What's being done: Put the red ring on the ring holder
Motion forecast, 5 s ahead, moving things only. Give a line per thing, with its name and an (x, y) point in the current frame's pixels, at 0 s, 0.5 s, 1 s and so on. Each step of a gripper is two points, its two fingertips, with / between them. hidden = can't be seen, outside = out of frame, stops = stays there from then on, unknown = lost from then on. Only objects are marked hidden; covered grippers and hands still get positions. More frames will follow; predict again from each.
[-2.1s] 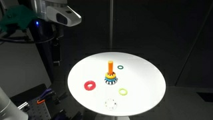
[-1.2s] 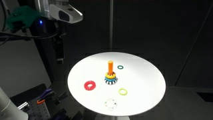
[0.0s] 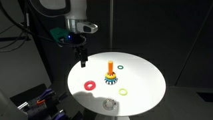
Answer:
gripper: (82, 67)/(77, 60) (83, 68)/(77, 61) (84, 69)/(79, 62) (91, 74)/(85, 67) (95, 80)/(88, 73) (98, 86)/(92, 80) (99, 88)/(92, 82) (98, 88)/(92, 83) (97, 90)/(91, 84) (97, 91)/(91, 85) (97, 91)/(92, 87)

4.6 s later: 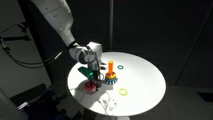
red ring: (90, 86) (91, 86) (93, 81) (95, 75) (97, 69) (101, 66) (105, 63) (108, 60) (110, 61) stops
gripper: (97, 91)/(91, 86) (97, 91)/(93, 87) (97, 87)/(95, 85) (101, 79)/(99, 77) (102, 73)/(99, 71) (106, 68)/(103, 66) (110, 64)/(108, 63) (114, 65)/(112, 63) stops

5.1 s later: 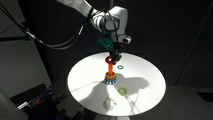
red ring: (110, 60) (109, 60) (109, 60) (109, 59) (109, 59) (109, 60) (110, 60) (110, 61) (112, 69) (112, 72) (112, 72)

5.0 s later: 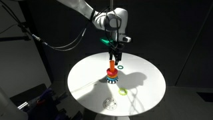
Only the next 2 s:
gripper: (116, 65)/(111, 60) (112, 64)/(106, 60) (100, 62)/(95, 58) (94, 58)/(89, 54) (89, 53)/(84, 49)

